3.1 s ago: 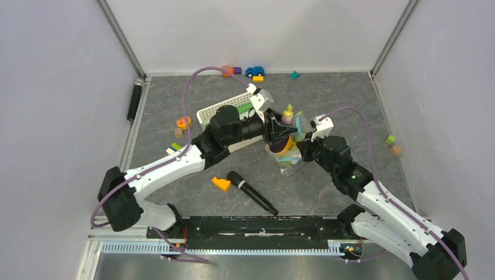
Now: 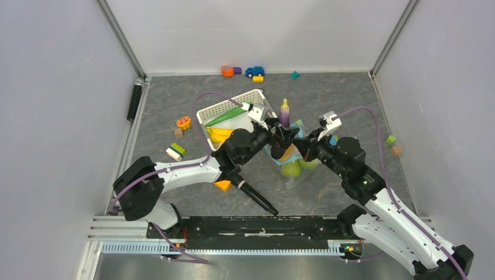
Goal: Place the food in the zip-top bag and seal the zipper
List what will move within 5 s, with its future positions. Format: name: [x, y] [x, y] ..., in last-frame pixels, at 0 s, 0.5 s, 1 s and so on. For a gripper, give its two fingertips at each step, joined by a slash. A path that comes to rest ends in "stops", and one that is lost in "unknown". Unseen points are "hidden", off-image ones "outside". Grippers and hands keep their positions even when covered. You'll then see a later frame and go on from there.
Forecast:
clear zip-top bag: [297, 155] [294, 155] [291, 155] [290, 154] [292, 153] [293, 152] [293, 152] [295, 150] [306, 137] [308, 136] [298, 146]
purple eggplant: [282, 130] [269, 145] [256, 159] [247, 166] [247, 162] hidden hidden [249, 163] [272, 152] [277, 151] [278, 154]
orange bell pepper: [287, 152] [284, 153] [282, 153] [280, 153] [281, 152] [283, 151] [283, 151] [286, 148] [301, 136] [299, 141] [290, 153]
green lime: [291, 169] [289, 171] [287, 173] [286, 173] [286, 172] [285, 170] [285, 169] [287, 167] [302, 153] [308, 151] [302, 159]
pale green cabbage: [309, 161] [307, 163] [306, 164] [306, 166] [306, 165] [307, 164] [306, 163] [308, 162] [317, 152] hidden hidden
left gripper: [299, 130]/[288, 145] [284, 132]/[276, 144] [270, 135]/[264, 143] [258, 142]/[254, 149] [251, 157]/[250, 165] [250, 165]/[247, 175] [249, 164]/[247, 174] [249, 159]/[245, 170] [261, 149]/[256, 162] [271, 149]/[267, 161] [279, 150]/[274, 160]
right gripper: [295, 141]/[295, 144] [294, 141]/[295, 144] [293, 141]/[294, 144] [293, 141]/[294, 143] [295, 138]/[296, 141] [297, 136]/[298, 139] [296, 134]/[296, 138] [299, 133]/[300, 136] [308, 130]/[308, 132] [295, 134]/[296, 136] [287, 141]/[288, 144]

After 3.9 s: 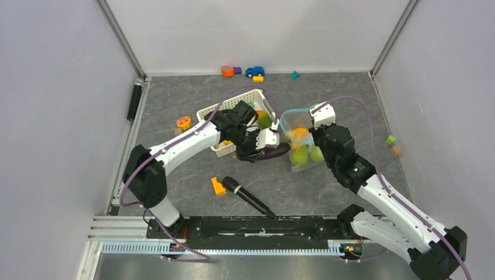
clear zip-top bag: [302, 140] [310, 135] [300, 145] [288, 149] [288, 145] [294, 149] [285, 147] [278, 153] [278, 157] [278, 157] [277, 153]
purple eggplant: [270, 152] [277, 151] [278, 154] [283, 151] [285, 149] [283, 148] [277, 140] [272, 143] [272, 148] [273, 149] [277, 148]
orange bell pepper: [299, 137] [300, 139] [291, 151] [280, 156] [278, 154] [283, 155] [278, 149] [272, 158] stops
green lime: [299, 156] [308, 150] [303, 158] [296, 162] [291, 160] [296, 164] [290, 162] [288, 170] [287, 176] [286, 176] [282, 175]
pale green cabbage: [317, 152] hidden hidden hidden hidden hidden hidden [293, 160] [294, 161] [295, 161] hidden
left gripper: [259, 149]/[254, 162] [270, 148]/[266, 162] [278, 150]/[273, 160] [286, 147]/[278, 154] [287, 145]/[278, 150] [286, 144]/[274, 146] [288, 124]/[275, 127] [277, 119]/[265, 126] [251, 141]/[244, 152] [258, 141]/[252, 151] [265, 137]/[262, 140]
right gripper: [310, 130]/[311, 133] [296, 133]/[297, 135] [288, 141]/[289, 143] [283, 150]/[284, 153] [284, 154]/[285, 157] [287, 153]/[288, 156] [288, 142]/[289, 145] [286, 135]/[287, 138] [285, 137]/[286, 140] [285, 138]/[286, 141] [286, 141]/[287, 144]

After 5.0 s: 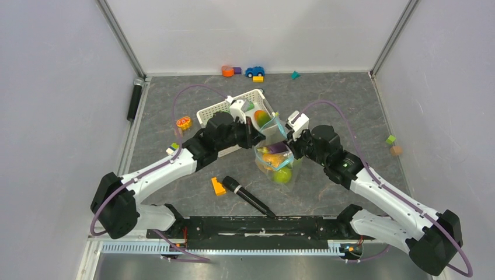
clear zip-top bag: [277, 153] [278, 154] [279, 154] [280, 155] [283, 156] [290, 156] [297, 156] [304, 157] [309, 157] stops
purple eggplant: [277, 148] [276, 148] [276, 148] [275, 148] [277, 149] [287, 150] [296, 150] [306, 151] [312, 152] stops
orange bell pepper: [273, 161] [275, 162] [276, 163] [278, 163] [280, 164] [284, 163] [287, 163] [291, 162] stops
green lime: [282, 175] [286, 174] [289, 174] [293, 173] [296, 173] [300, 174] [303, 176] [306, 178] stops
left gripper: [265, 137]/[262, 141] [260, 129]/[255, 133] [256, 121]/[248, 125] [251, 112]/[241, 118] [249, 107]/[237, 113] [253, 110]/[242, 114] [258, 112]/[247, 115] [262, 114]/[251, 117] stops
right gripper: [286, 141]/[287, 144] [287, 140]/[288, 143] [287, 139]/[288, 142] [288, 138]/[289, 141] [292, 138]/[292, 141] [302, 140]/[302, 143] [312, 143]/[313, 146] [322, 145]/[323, 148] [330, 147]/[330, 150] stops

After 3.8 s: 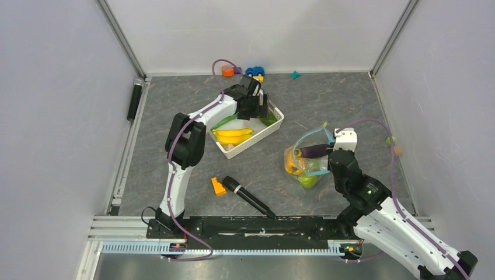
green and orange mango: [267, 118] [266, 117] [266, 116] [266, 116] [265, 115] [265, 114] [265, 114] [263, 115] [262, 115] [280, 121] [306, 132]
left gripper: [265, 116]/[254, 118] [265, 115]/[254, 117] [265, 113]/[254, 116] [265, 112]/[254, 115] [265, 111]/[253, 114] [265, 109]/[253, 113] [265, 108]/[253, 112] [266, 110]/[254, 116] [265, 110]/[254, 118] [282, 120]/[272, 127] [308, 138]/[297, 143]

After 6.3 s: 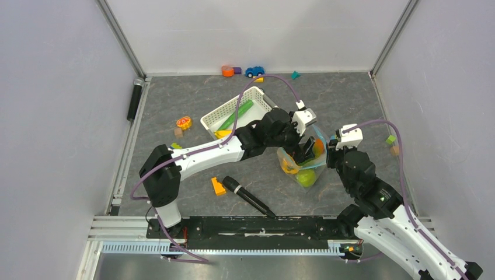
clear zip-top bag: [304, 156] [303, 155] [303, 155] [302, 155] [301, 155] [300, 157] [300, 141] [289, 148] [288, 142] [301, 155] [302, 155]
purple eggplant: hidden [306, 149] [306, 149] [303, 149] [302, 149] [301, 149] [302, 130] [292, 138] [289, 131] [294, 146] [294, 146]
green and orange mango: [311, 152] [309, 153] [309, 153] [307, 154] [307, 155] [307, 156] [305, 139] [291, 145] [291, 142] [298, 158] [299, 157]
orange bell pepper: [291, 165] [290, 164] [290, 163] [289, 162] [288, 162] [286, 162] [288, 146] [278, 163] [279, 148] [298, 171] [298, 173]
green lime: [306, 178] [306, 178] [306, 178] [306, 178] [306, 178] [303, 178] [303, 160] [292, 170] [288, 160] [310, 170] [313, 170]
left gripper: [314, 143]/[300, 162] [306, 137]/[294, 155] [297, 132]/[287, 150] [293, 140]/[285, 148] [292, 141]/[288, 146] [290, 139]/[286, 144] [280, 130]/[276, 133] [276, 129]/[270, 133] [285, 122]/[274, 127] [280, 118]/[267, 126] [259, 108]/[250, 120]
right gripper: [328, 145]/[328, 148] [327, 144]/[327, 147] [327, 144]/[327, 147] [325, 144]/[325, 147] [320, 142]/[320, 145] [316, 142]/[316, 145] [324, 129]/[324, 132] [315, 125]/[315, 128] [307, 124]/[307, 127] [309, 128]/[309, 131] [305, 130]/[305, 133]

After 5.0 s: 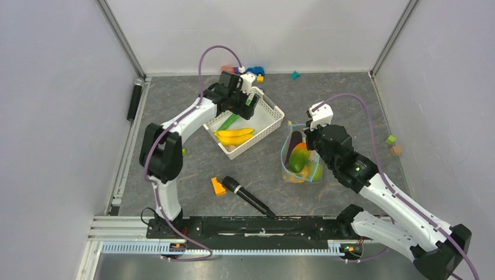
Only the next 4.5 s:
yellow banana bunch: [234, 136] [234, 137] [234, 137] [233, 137] [233, 131] [233, 130] [233, 132] [232, 133] [236, 123] [247, 107]
left gripper: [257, 107]/[248, 119] [261, 113]/[249, 130] [262, 118]/[251, 136] [259, 126]/[250, 137] [257, 120]/[247, 131] [261, 118]/[247, 133] [258, 124]/[245, 138] [255, 123]/[244, 134] [258, 111]/[245, 124] [262, 92]/[249, 108]

